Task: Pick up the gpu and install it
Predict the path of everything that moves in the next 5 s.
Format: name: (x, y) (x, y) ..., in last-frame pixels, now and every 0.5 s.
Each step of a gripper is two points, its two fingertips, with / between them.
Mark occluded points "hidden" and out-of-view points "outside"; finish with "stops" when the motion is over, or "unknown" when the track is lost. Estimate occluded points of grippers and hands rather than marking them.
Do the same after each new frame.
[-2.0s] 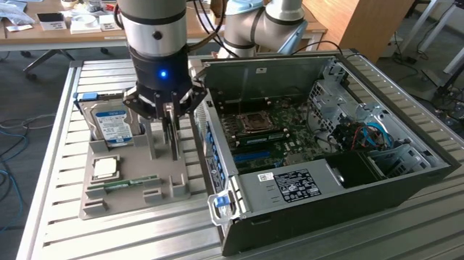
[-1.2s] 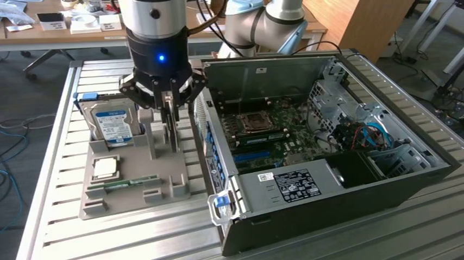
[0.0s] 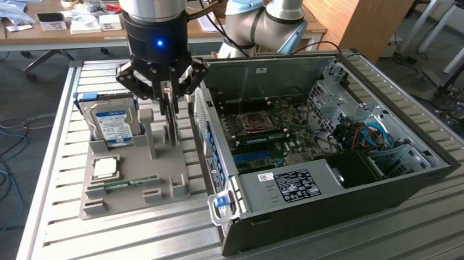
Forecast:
graphics card: (170, 114) (170, 111) (170, 109) (170, 109) (169, 108) (169, 107) (169, 104) (168, 100) (168, 97) (168, 95) (168, 93)
gripper: (175, 110)/(165, 112) (174, 108)/(165, 109) (174, 106)/(164, 107) (174, 106)/(164, 107) (174, 106)/(164, 107) (174, 105)/(164, 106) (174, 103)/(164, 104) (173, 98)/(163, 99) (173, 95)/(163, 96) stops

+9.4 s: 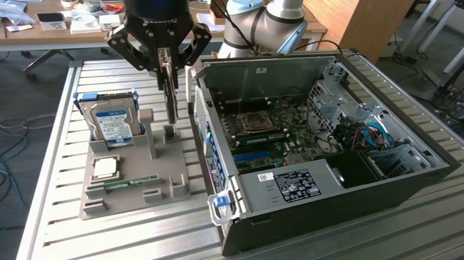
graphics card: (169, 86) (173, 86) (176, 85) (180, 85) (183, 84) (187, 84) (191, 83) (195, 83) (199, 82) (203, 82) (207, 82)
gripper: (173, 87)/(163, 88) (176, 87)/(165, 88) (179, 86)/(169, 87) (183, 85)/(172, 87) (187, 85)/(176, 86) (190, 84)/(180, 85) (194, 83)/(183, 85) (197, 83)/(187, 84) (201, 82)/(191, 83) (204, 81)/(194, 82) (208, 80)/(198, 81)

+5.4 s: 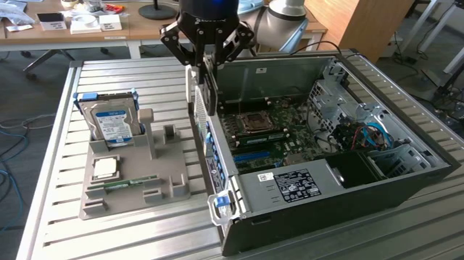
graphics card: (210, 81) (215, 81) (219, 80) (223, 79) (227, 79) (231, 79) (235, 78) (239, 78) (244, 78) (247, 77) (250, 77)
gripper: (211, 80)/(201, 81) (215, 79)/(205, 80) (220, 78)/(210, 79) (224, 77)/(214, 78) (228, 77)/(218, 78) (232, 76)/(222, 77) (236, 75)/(226, 76) (240, 74)/(231, 75) (244, 74)/(235, 75) (248, 73)/(239, 74) (251, 72)/(242, 73)

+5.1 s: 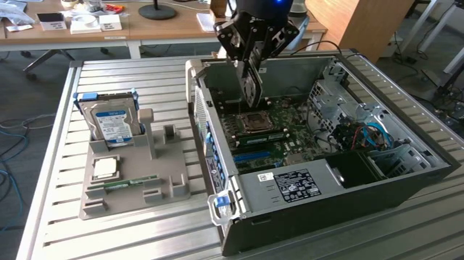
graphics card: (251, 77) (254, 76) (257, 76) (260, 76) (263, 75) (266, 75) (268, 75) (270, 74) stops
gripper: (252, 72)/(243, 73) (255, 71)/(246, 72) (258, 71)/(249, 72) (261, 70)/(252, 71) (264, 70)/(255, 70) (266, 69)/(258, 70) (269, 68)/(260, 69) (271, 68)/(263, 69) stops

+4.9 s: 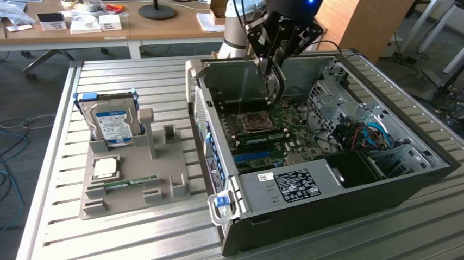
graphics card: (273, 74) (275, 74) (276, 74) (276, 74) (278, 74) (281, 74) (284, 74) (286, 74) (289, 75) (291, 75) (294, 76)
gripper: (274, 68)/(265, 69) (276, 68)/(268, 68) (277, 67)/(269, 68) (277, 67)/(269, 68) (279, 67)/(271, 68) (282, 67)/(274, 68) (284, 67)/(276, 68) (287, 66)/(279, 67) (290, 66)/(282, 67) (293, 66)/(285, 67) (295, 65)/(287, 66)

